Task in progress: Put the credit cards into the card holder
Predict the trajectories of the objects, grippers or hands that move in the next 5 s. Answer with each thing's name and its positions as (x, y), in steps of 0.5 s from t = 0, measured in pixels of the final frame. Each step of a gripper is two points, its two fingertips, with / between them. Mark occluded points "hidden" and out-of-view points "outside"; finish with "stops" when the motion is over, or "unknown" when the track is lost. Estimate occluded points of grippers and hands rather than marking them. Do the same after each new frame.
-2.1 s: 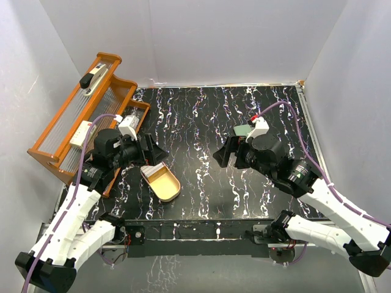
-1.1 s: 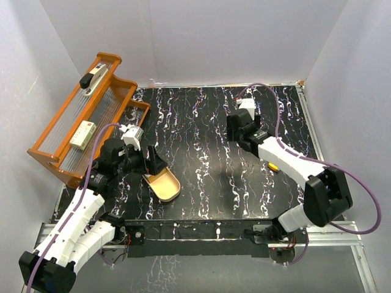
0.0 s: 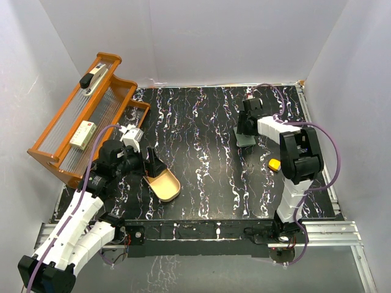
green card holder: (244, 136) (238, 148) (222, 165) (218, 169) stops
robot's left gripper: (149, 162)/(167, 165) (149, 161)/(166, 165) (148, 161)/(166, 165) (148, 161)/(166, 164) (147, 161)/(165, 164) (147, 161)/(165, 164) (147, 160)/(165, 164) (151, 162)/(167, 163) (168, 161)/(179, 157) (185, 159)/(194, 153) (187, 160)/(195, 153)
robot's right gripper: (241, 133)/(250, 134) (235, 146)/(245, 146) (218, 163)/(228, 162) (217, 170)/(225, 169) (217, 163)/(225, 162) (217, 166)/(224, 166) (220, 166)/(221, 166) (221, 166)/(223, 165) (217, 162)/(218, 161) (212, 155)/(213, 155) (212, 156)/(214, 155)

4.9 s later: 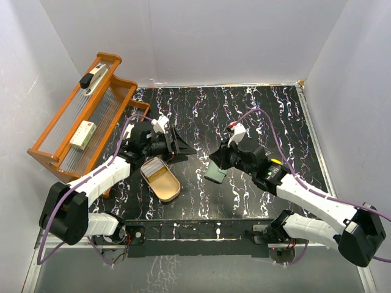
green card holder: (218, 169) (218, 169) (218, 169) (218, 169) (216, 173) (211, 172) (210, 170) (210, 175) (209, 178) stops
robot's left gripper: (188, 158)/(196, 152) (174, 161)/(186, 157) (168, 162)/(181, 159) (168, 164)/(181, 161) (172, 167)/(184, 163) (186, 168)/(196, 163) (201, 172)/(206, 169) (203, 173)/(204, 172) (202, 176)/(203, 175) stops
robot's right gripper: (210, 155)/(211, 155) (215, 163)/(221, 163) (217, 167)/(225, 168) (220, 167)/(222, 167) (220, 169)/(221, 169) (215, 166)/(216, 166) (212, 163)/(213, 163) (218, 164)/(219, 164) (216, 173)/(225, 172) (216, 175)/(223, 174) (220, 174)/(222, 174)

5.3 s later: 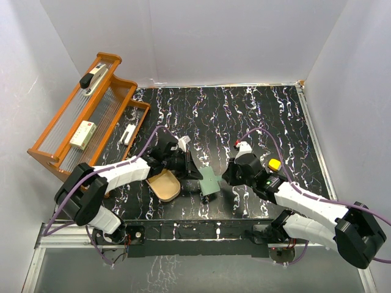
robot's left gripper: (202, 178)/(203, 178) (194, 181)/(203, 178) (194, 179)/(205, 175) (195, 179)/(206, 175) (192, 180)/(204, 177) (191, 180)/(202, 177) (194, 180)/(204, 178) (201, 178)/(210, 175) (202, 181)/(211, 178) (206, 178)/(215, 175) (199, 179)/(210, 176)
robot's right gripper: (223, 175)/(225, 175) (225, 184)/(226, 184) (218, 177)/(219, 177) (215, 176)/(216, 176) (215, 172)/(216, 171) (233, 176)/(234, 176) (242, 181)/(243, 181) (240, 180)/(242, 181) stops

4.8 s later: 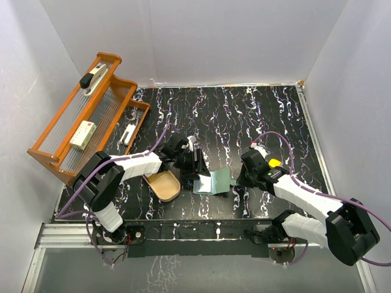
robot's left gripper: (200, 179)/(210, 176) (198, 179)/(209, 176) (201, 179)/(211, 176) (211, 177)/(218, 173) (211, 180)/(219, 176) (214, 176)/(222, 173) (219, 170)/(227, 167) (217, 171)/(226, 167) (200, 167)/(212, 162) (196, 174)/(209, 169) (198, 176)/(210, 171)
robot's right gripper: (238, 181)/(239, 181) (238, 181)/(239, 181) (237, 181)/(239, 181) (233, 180)/(234, 180) (231, 175)/(237, 176) (225, 169)/(231, 170) (215, 172)/(221, 172) (212, 178)/(217, 178) (215, 183)/(221, 183) stops

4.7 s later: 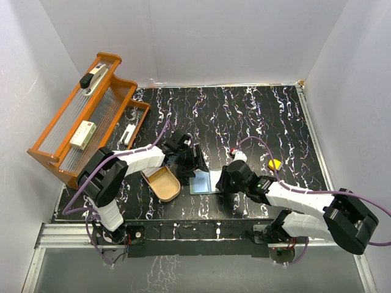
robot's right gripper: (217, 185)/(221, 185) (217, 185)/(221, 185) (210, 181)/(214, 181) (209, 182)/(213, 182) stops

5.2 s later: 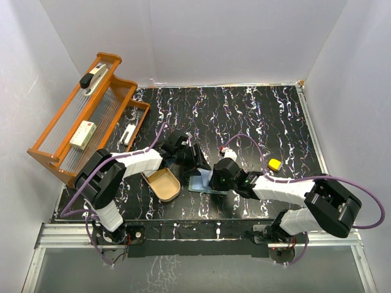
robot's left gripper: (201, 174)/(211, 169) (206, 171)/(208, 170) (208, 173)/(209, 173) (207, 175)/(208, 174) (201, 175)/(202, 174) (193, 177)/(199, 175) (195, 184)/(200, 182) (179, 160)/(189, 158) (152, 159)/(168, 166) (145, 163)/(161, 175) (143, 161)/(157, 172)
robot's right gripper: (209, 184)/(213, 184) (210, 184)/(214, 184) (213, 182)/(218, 182) (211, 172)/(220, 173) (212, 177)/(218, 178) (211, 182)/(219, 182) (214, 175)/(222, 174) (207, 173)/(216, 175) (203, 175)/(212, 177) (201, 172)/(210, 173) (202, 171)/(211, 172)

